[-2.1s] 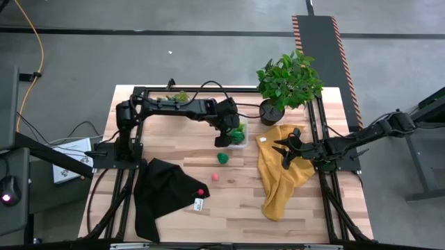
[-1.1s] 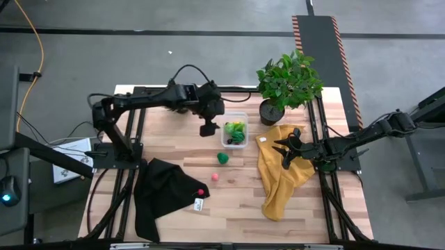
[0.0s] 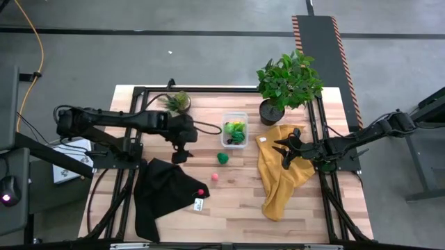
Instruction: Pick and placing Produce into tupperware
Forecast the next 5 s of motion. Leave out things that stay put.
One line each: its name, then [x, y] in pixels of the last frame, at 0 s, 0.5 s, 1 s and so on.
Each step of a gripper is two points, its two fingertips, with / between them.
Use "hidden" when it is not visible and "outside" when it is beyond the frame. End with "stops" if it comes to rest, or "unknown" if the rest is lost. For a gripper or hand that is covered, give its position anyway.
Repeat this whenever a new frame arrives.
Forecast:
robot's left gripper: [195, 142]/[193, 156] [195, 156]/[192, 169] [198, 158]/[195, 171] [198, 156]/[194, 170] [202, 158]/[198, 172] [205, 164]/[199, 178] [208, 167]/[204, 177] [212, 169]/[207, 179] [215, 171]/[210, 181] [217, 173]/[211, 183] [218, 175]/[212, 185]

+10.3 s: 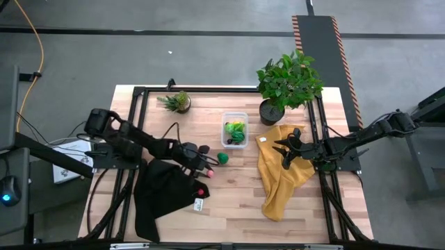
pink toy peach: [210, 174] [205, 168] [200, 165] [207, 145] [216, 132] [224, 126] [230, 124] [231, 127] [232, 129] [228, 136] [227, 137]
robot's left gripper: [213, 173]/[211, 178] [205, 168]/[203, 173] [202, 164]/[200, 169] [210, 142]/[210, 148] [214, 124]/[215, 129] [224, 117]/[225, 122] [232, 124]/[232, 129] [233, 127]/[233, 131] [234, 127]/[234, 133] [234, 127]/[234, 134] [229, 126]/[229, 131]

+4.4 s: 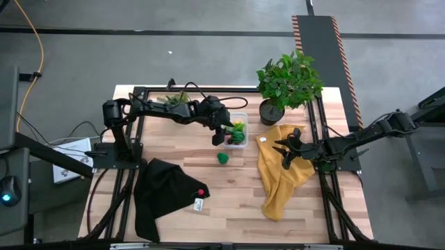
robot's left gripper: [234, 127]/[234, 134] [230, 128]/[230, 134] [225, 118]/[225, 123] [207, 125]/[208, 130] [194, 130]/[196, 134] [180, 141]/[183, 145] [172, 151]/[176, 154] [174, 159]/[178, 162] [166, 179]/[169, 183] [167, 189]/[170, 194] [172, 195]/[174, 200]

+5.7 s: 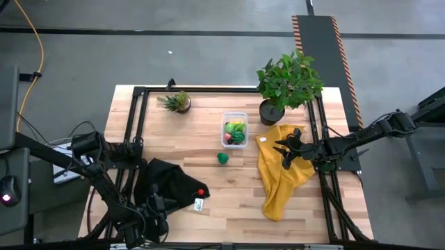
robot's left gripper: [177, 202]/[179, 208] [180, 200]/[182, 206] [181, 202]/[183, 208] [181, 202]/[183, 208] [183, 204]/[184, 210] [183, 204]/[184, 209] [185, 201]/[186, 207] [187, 198]/[189, 203] [188, 196]/[191, 201] [189, 193]/[192, 202] [191, 193]/[194, 200]

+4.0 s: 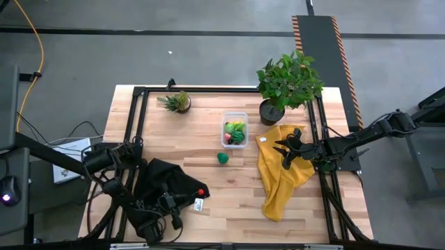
robot's left gripper: [188, 196]/[191, 201] [189, 193]/[192, 202] [191, 193]/[194, 200] [191, 193]/[195, 200] [192, 193]/[196, 200] [196, 193]/[198, 200] [197, 192]/[200, 199] [198, 190]/[201, 197] [200, 188]/[203, 195] [203, 190]/[206, 197] [203, 190]/[206, 197]

